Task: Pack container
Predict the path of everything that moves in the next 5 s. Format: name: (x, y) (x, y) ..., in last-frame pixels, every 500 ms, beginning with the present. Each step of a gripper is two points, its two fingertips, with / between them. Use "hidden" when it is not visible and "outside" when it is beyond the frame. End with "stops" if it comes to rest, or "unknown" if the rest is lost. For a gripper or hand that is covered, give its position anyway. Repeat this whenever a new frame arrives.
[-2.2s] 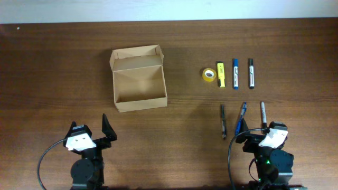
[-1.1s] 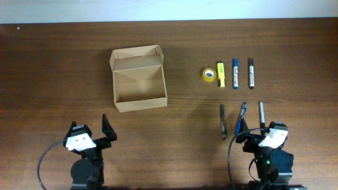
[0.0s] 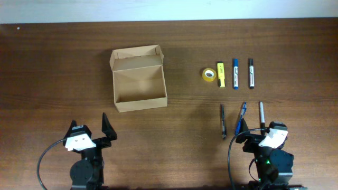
open cardboard box: (139, 79) (139, 79) (139, 79) (139, 79) (138, 79) (144, 77) (160, 70) (164, 77) stops
robot's left gripper: (76, 122)/(103, 114) (75, 113)/(104, 106) (111, 52)/(136, 48) (153, 72)/(178, 70) (152, 85)/(175, 79) (165, 85)/(165, 85) (190, 76)/(190, 76) (186, 89)/(192, 88) (172, 81)/(198, 80) (147, 46)/(178, 46) (43, 41)/(76, 30)
robot's right gripper: (243, 120)/(270, 124) (243, 120)/(270, 124) (243, 120)/(270, 124) (243, 120)/(270, 124) (243, 120)/(270, 124) (243, 120)/(270, 124) (243, 120)/(270, 124) (243, 120)/(270, 124) (243, 120)/(270, 124) (243, 120)/(270, 124) (237, 120)/(262, 119)

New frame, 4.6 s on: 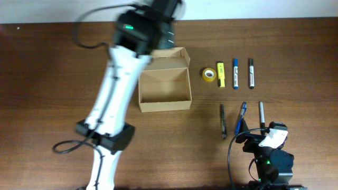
robot's left gripper: (129, 39)/(160, 38) (38, 49)/(69, 36) (62, 73)/(87, 61) (66, 78)/(91, 67) stops
robot's right gripper: (243, 120)/(270, 124) (240, 116)/(267, 115) (231, 75)/(258, 75) (207, 54)/(230, 54) (210, 66)/(227, 65) (212, 64)/(221, 64) (208, 71)/(215, 70) (209, 71)/(216, 71) (209, 76)/(216, 75) (213, 74)/(213, 74) (213, 73)/(213, 73)

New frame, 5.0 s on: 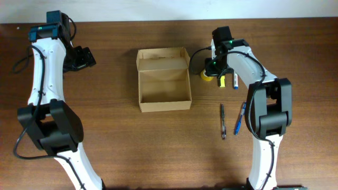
yellow tape roll: (207, 74) (209, 75) (211, 75) (193, 68) (174, 69) (164, 90) (165, 97) stops
robot's right gripper: (213, 73)/(213, 73) (211, 75)/(217, 75) (215, 75)/(215, 75) (213, 51)/(214, 51) (175, 68)/(175, 67) (166, 88)/(166, 88) (164, 98)/(172, 87) (186, 57)/(197, 47) (241, 44)/(257, 42) (225, 73)/(237, 72) (216, 77)/(228, 76)

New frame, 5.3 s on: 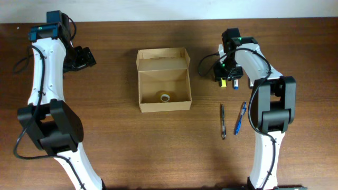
yellow highlighter: (222, 74) (224, 73) (224, 65) (194, 74) (163, 84) (163, 92) (162, 98) stops
robot's right gripper: (217, 80)/(228, 79) (224, 80)/(225, 79) (224, 73)/(225, 73) (177, 56)/(177, 55) (170, 89)/(171, 88) (169, 99)/(169, 98) (170, 101)/(175, 90) (181, 64)/(191, 52) (245, 53)/(259, 53) (231, 78)/(241, 78) (236, 80)/(237, 80)

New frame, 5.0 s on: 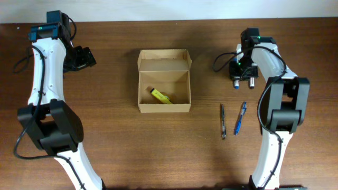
blue-capped white marker: (236, 73) (203, 67) (160, 80) (160, 97) (162, 101) stops
black-capped white marker: (251, 73) (251, 73) (251, 73) (251, 73) (251, 73) (251, 73) (251, 73) (251, 73) (251, 73) (249, 74) (243, 63)
robot's right gripper: (236, 80)/(236, 80) (200, 53)/(200, 53) (170, 84)/(170, 83) (172, 99)/(172, 99) (171, 106)/(174, 95) (201, 45)/(215, 36) (252, 60)/(266, 61) (244, 71)/(258, 72) (245, 77)/(254, 78) (249, 80)/(249, 80) (241, 65)/(241, 65)

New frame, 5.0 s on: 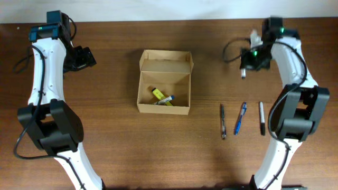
black-capped white marker: (243, 63) (182, 56) (171, 77) (161, 94) stops
robot's right gripper: (241, 65)/(241, 65) (183, 63)/(183, 62) (178, 87)/(178, 87) (168, 95)/(168, 94) (171, 97)/(176, 83) (227, 51)/(242, 40) (234, 85)/(249, 84) (214, 116)/(228, 114) (223, 119)/(223, 119) (219, 66)/(219, 66) (178, 71)/(178, 71)

